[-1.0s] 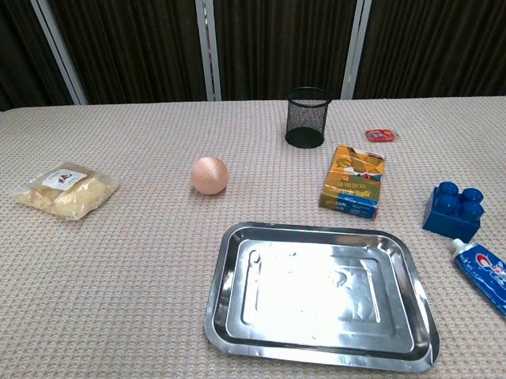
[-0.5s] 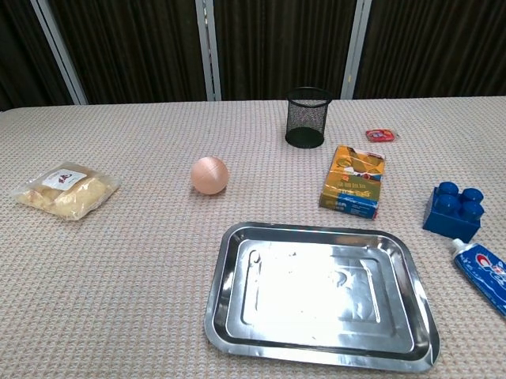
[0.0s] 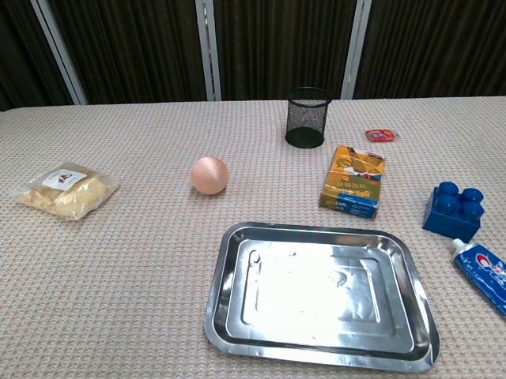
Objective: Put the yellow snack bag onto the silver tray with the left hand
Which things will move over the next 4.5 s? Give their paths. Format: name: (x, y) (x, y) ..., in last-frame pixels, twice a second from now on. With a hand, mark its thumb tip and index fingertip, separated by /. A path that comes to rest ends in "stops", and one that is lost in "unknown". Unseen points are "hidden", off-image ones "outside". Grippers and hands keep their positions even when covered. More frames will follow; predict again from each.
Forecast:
yellow snack bag: (68, 190) (68, 190) (68, 190) (68, 190) (69, 190) (82, 187) (134, 172) (224, 214) (279, 283) (298, 315)
left robot hand: outside outside (9, 221)/(55, 141) (37, 212)/(77, 143) (53, 214)/(87, 158) (75, 198)/(99, 161) (119, 182)/(149, 145) (195, 222)/(241, 180) (282, 283)/(340, 198) (259, 277)/(320, 171)

